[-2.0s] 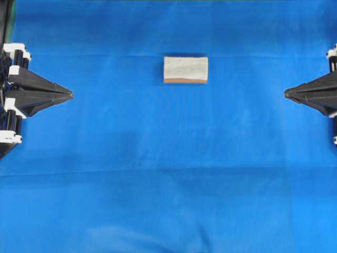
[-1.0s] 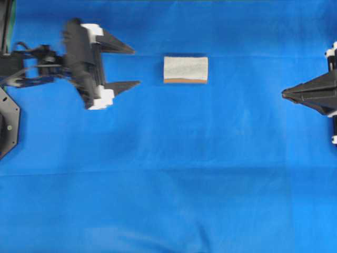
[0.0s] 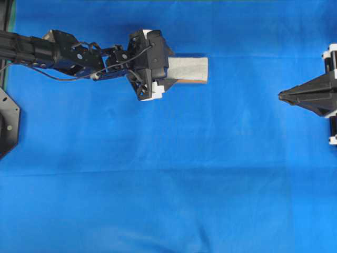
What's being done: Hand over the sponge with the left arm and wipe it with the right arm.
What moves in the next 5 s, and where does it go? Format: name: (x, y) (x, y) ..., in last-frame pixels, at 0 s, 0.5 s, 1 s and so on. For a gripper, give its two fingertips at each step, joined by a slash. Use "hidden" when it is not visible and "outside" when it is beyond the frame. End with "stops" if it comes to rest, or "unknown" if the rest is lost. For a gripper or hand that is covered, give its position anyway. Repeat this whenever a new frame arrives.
grey and orange sponge: (186, 70) (184, 69) (183, 68) (179, 112) (179, 116) (179, 117) (177, 117) (176, 117) (175, 116) (183, 116) (185, 121)
robot's left gripper: (175, 52)/(179, 85) (174, 62)/(176, 76) (174, 63)/(175, 71) (167, 105)/(167, 115) (167, 110)/(166, 120) (167, 110)/(166, 120) (167, 110)/(166, 120) (167, 112)/(166, 121) (170, 108)/(169, 123) (140, 89)/(137, 131) (124, 86)/(121, 128)
robot's right gripper: (285, 103)/(284, 90) (284, 103)/(284, 91) (284, 103)/(283, 91) (281, 104)/(280, 92) (256, 105)/(255, 92) (201, 127)/(200, 86) (179, 133)/(180, 94) (178, 132)/(178, 101) (180, 124)/(180, 108) (188, 123)/(188, 106) (190, 125)/(190, 109)

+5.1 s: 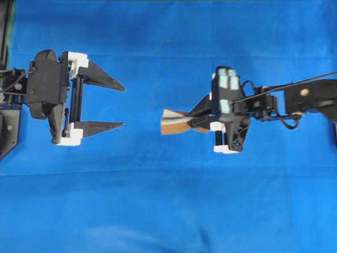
grey and orange sponge: (185, 122) (184, 127) (185, 109) (187, 87) (188, 85) (188, 87) (188, 88) (186, 96) (185, 111) (184, 131) (186, 110)
robot's right gripper: (189, 128)/(189, 112) (188, 136)/(188, 122) (188, 115)/(189, 101) (191, 85)/(194, 72) (188, 130)/(188, 116) (189, 155)/(188, 140) (191, 97)/(192, 84) (192, 89)/(194, 76) (190, 150)/(189, 136) (190, 147)/(189, 133) (190, 106)/(191, 92)

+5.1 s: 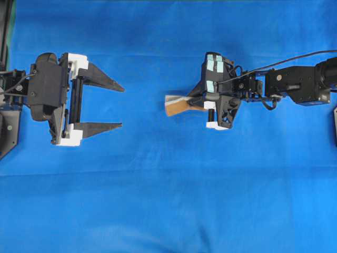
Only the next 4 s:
grey and orange sponge: (186, 104) (186, 106) (185, 109) (186, 111) stops
robot's left gripper: (124, 88)/(120, 130) (124, 88)/(120, 130) (124, 87)/(120, 130) (124, 87)/(120, 130) (124, 88)/(120, 130) (124, 88)/(120, 130) (108, 83)/(104, 127) (78, 78)/(73, 124) (54, 82)/(48, 126)
robot's right gripper: (190, 106)/(191, 92) (189, 110)/(190, 96) (188, 123)/(190, 91) (189, 126)/(190, 92) (197, 116)/(199, 78) (198, 115)/(200, 78) (221, 111)/(222, 71) (276, 104)/(279, 59) (301, 110)/(303, 68)

